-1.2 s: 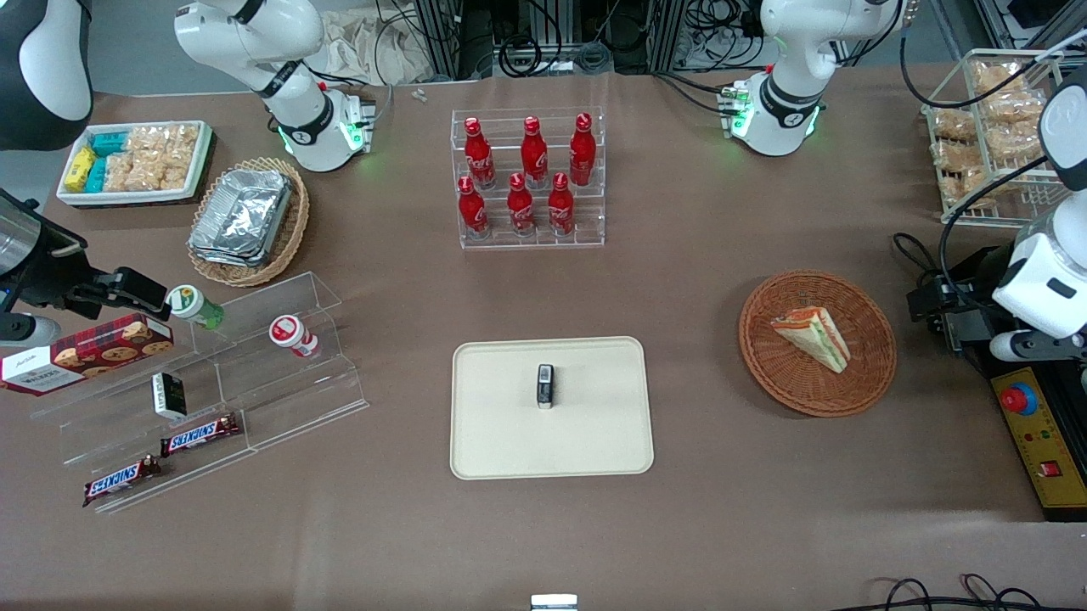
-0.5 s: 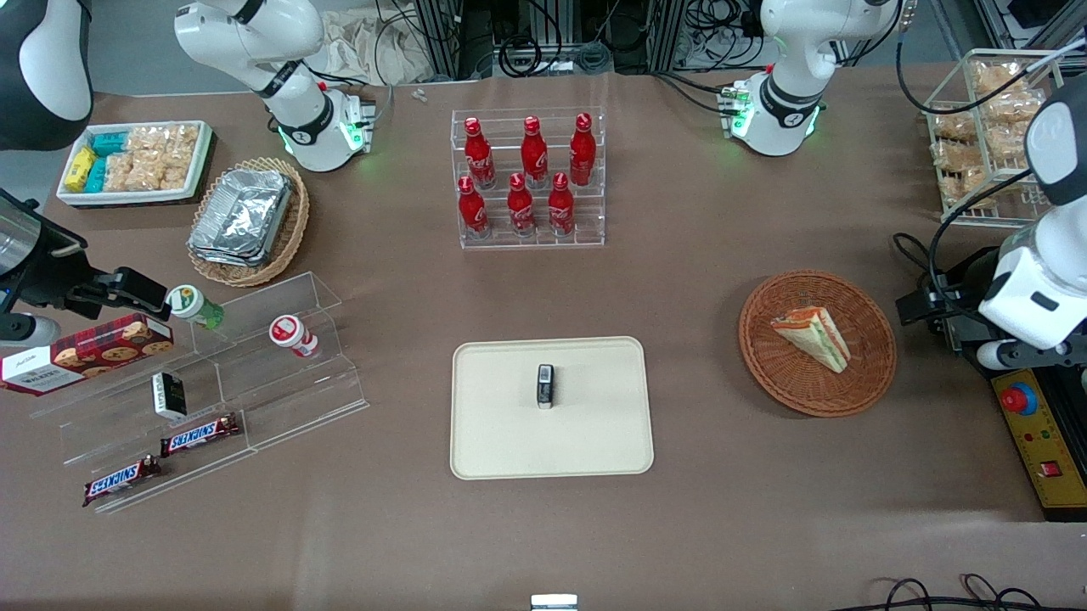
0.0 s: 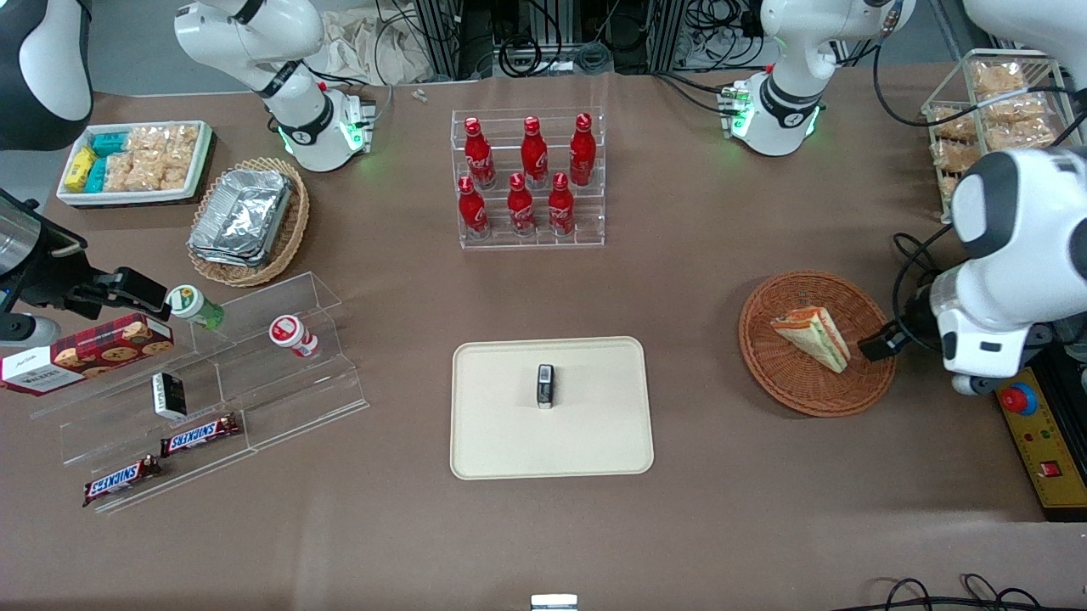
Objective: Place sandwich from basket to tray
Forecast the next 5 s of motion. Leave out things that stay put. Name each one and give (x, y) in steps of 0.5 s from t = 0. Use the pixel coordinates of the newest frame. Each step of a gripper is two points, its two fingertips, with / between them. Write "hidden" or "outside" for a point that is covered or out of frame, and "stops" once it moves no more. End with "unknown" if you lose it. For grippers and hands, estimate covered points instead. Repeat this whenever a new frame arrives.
wrapped triangular sandwich: (814, 336) (814, 336) (814, 336) (814, 336) (814, 336) (815, 336) (817, 336) (818, 336) (789, 341) (751, 348) (720, 353)
gripper: (865, 348)/(907, 315) (839, 352)/(870, 315) (827, 347)/(856, 311) (818, 345)/(846, 310) (813, 346)/(841, 313) (805, 346)/(832, 313) (804, 345)/(826, 318) (811, 339)/(820, 328) (849, 325)/(857, 319) (845, 305)/(857, 301) (681, 345)/(693, 345)

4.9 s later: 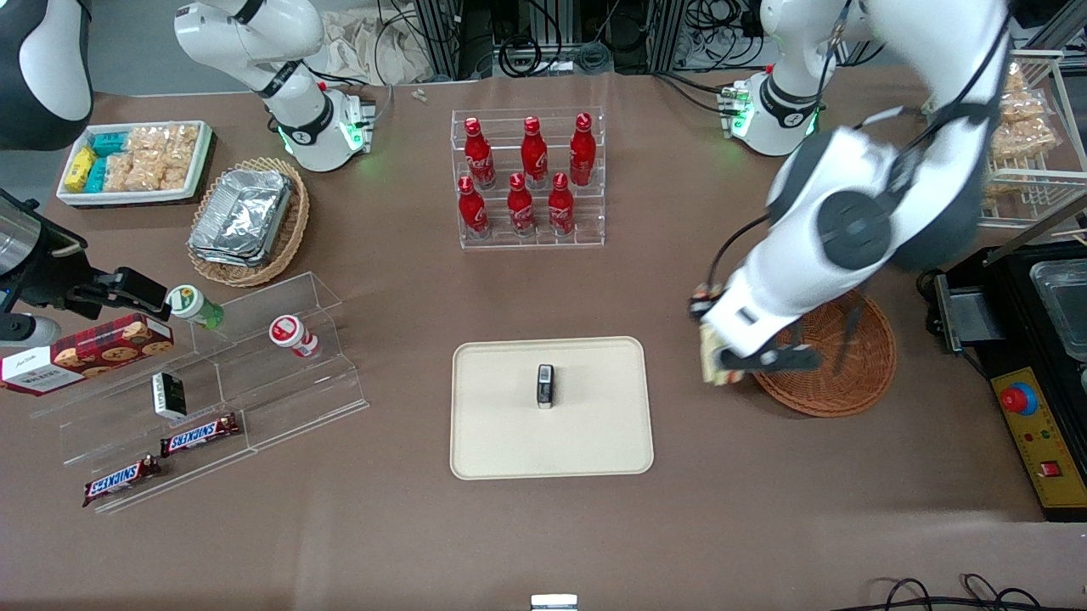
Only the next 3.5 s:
wrapped triangular sandwich: (720, 353) hidden hidden hidden (623, 412) stops
gripper: (711, 325)/(724, 325) (621, 395)/(631, 394) (620, 403)/(630, 403) (602, 412)/(635, 410) (631, 402)/(684, 394) (730, 342)/(786, 327) (832, 293)/(892, 286) (876, 307)/(937, 304)

